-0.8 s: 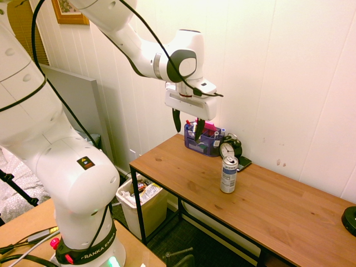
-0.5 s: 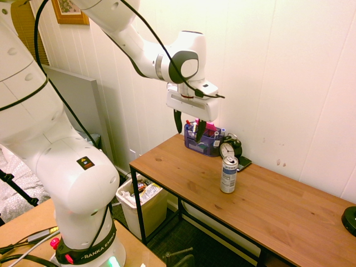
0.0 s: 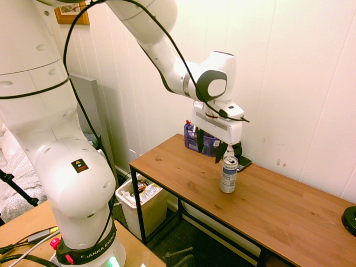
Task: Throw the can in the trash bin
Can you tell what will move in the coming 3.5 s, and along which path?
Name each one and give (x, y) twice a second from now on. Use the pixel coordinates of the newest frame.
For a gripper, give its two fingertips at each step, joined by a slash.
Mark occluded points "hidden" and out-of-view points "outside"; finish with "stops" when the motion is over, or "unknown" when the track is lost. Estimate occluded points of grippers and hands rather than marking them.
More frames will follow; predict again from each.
silver and blue can: (229, 175) (229, 175) (229, 175) (227, 172) (210, 137) (162, 122) (138, 120) (139, 161)
gripper: (218, 162)/(203, 151) (235, 172)/(220, 161) (236, 170)/(222, 159) (234, 171)/(226, 164) (219, 136)/(209, 131) (152, 105)/(143, 104) (141, 113)/(132, 113) (141, 114)/(131, 113)

